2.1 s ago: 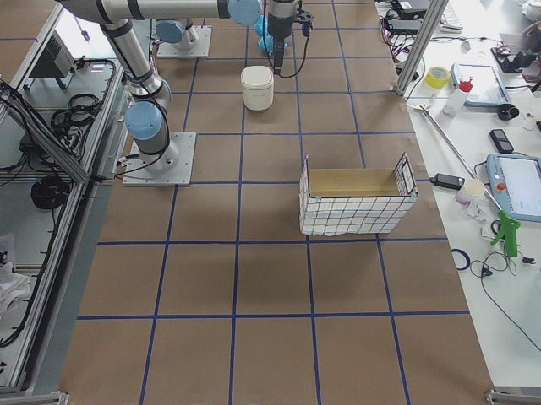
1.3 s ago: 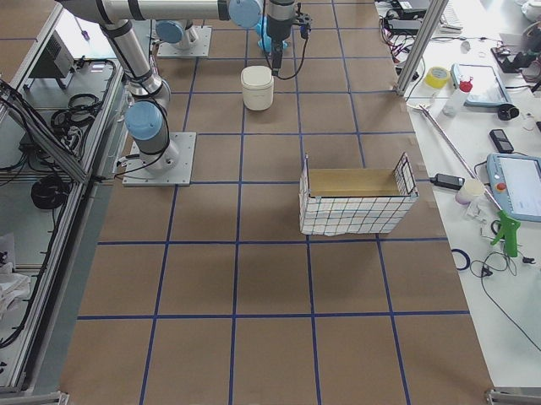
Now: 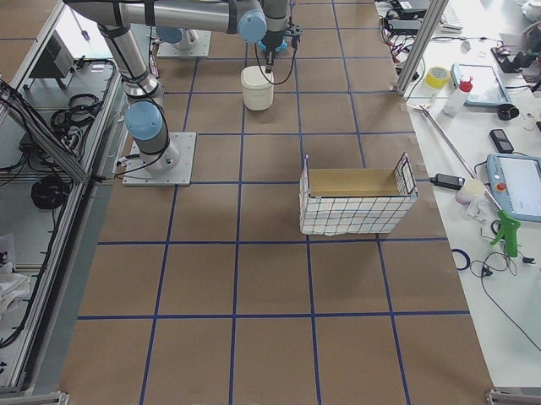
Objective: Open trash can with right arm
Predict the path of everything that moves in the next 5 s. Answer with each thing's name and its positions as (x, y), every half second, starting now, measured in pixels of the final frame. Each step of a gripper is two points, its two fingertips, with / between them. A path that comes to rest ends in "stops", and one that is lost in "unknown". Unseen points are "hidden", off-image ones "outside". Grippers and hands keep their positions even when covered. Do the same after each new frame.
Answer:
robot gripper: (267, 73)/(270, 73) (263, 76)/(267, 76) (259, 79)/(263, 79) (258, 82)/(261, 82) (258, 82)/(261, 82) (259, 81)/(262, 81) (264, 74)/(267, 74) (269, 68)/(272, 68) (274, 63)/(277, 63) (280, 66)/(284, 66) (281, 68)/(284, 68)

